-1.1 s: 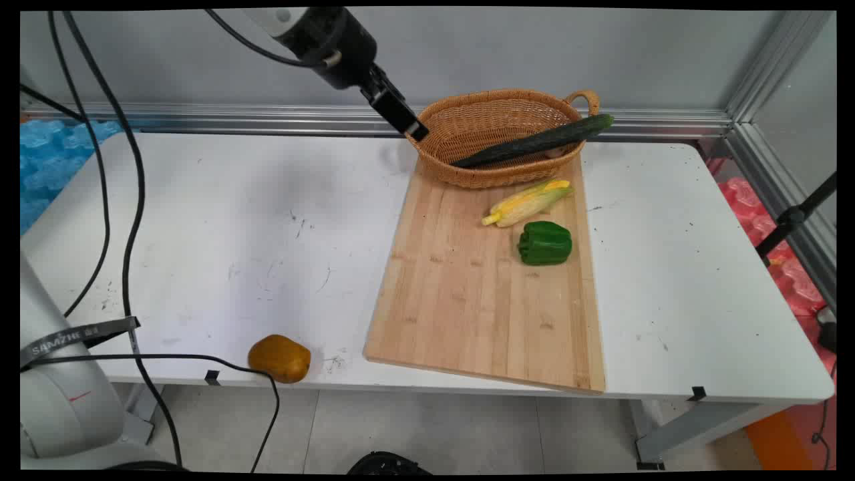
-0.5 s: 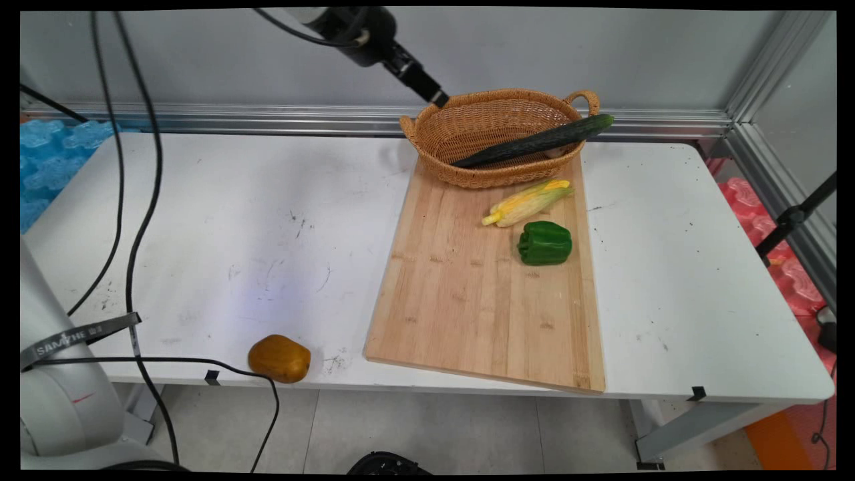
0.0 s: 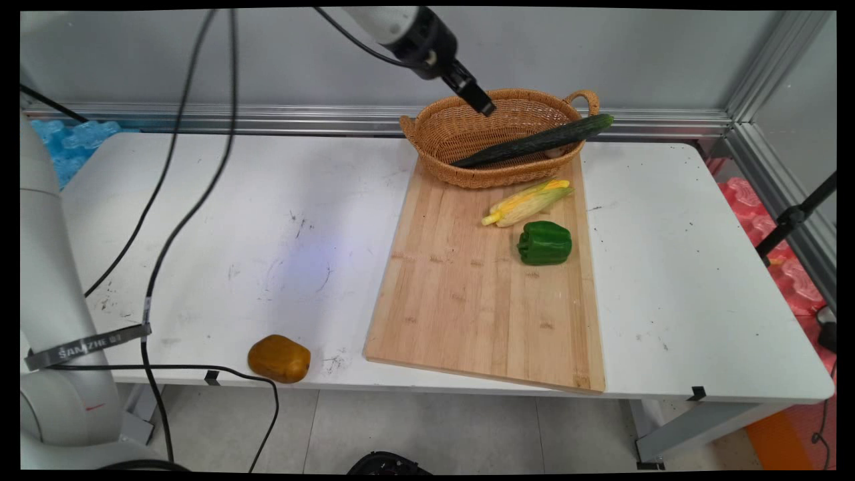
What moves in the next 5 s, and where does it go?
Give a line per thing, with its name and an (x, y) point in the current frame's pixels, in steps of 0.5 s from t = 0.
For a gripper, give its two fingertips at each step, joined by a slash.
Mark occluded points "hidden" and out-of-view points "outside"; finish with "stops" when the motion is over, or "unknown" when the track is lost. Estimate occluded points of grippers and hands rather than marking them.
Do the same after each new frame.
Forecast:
long green cucumber: (537, 142) (537, 142) (536, 138) (534, 134) (537, 120) (547, 97) (536, 122) (509, 179) (492, 232) (492, 280) (499, 305)
black robot gripper: (485, 115)/(493, 107) (512, 142)/(515, 131) (518, 146)/(519, 134) (519, 144)/(518, 130) (523, 134)/(521, 119) (531, 115)/(528, 98) (514, 142)/(516, 120) (477, 196)/(486, 174) (461, 245)/(472, 221) (461, 288)/(472, 263) (460, 317)/(477, 283)

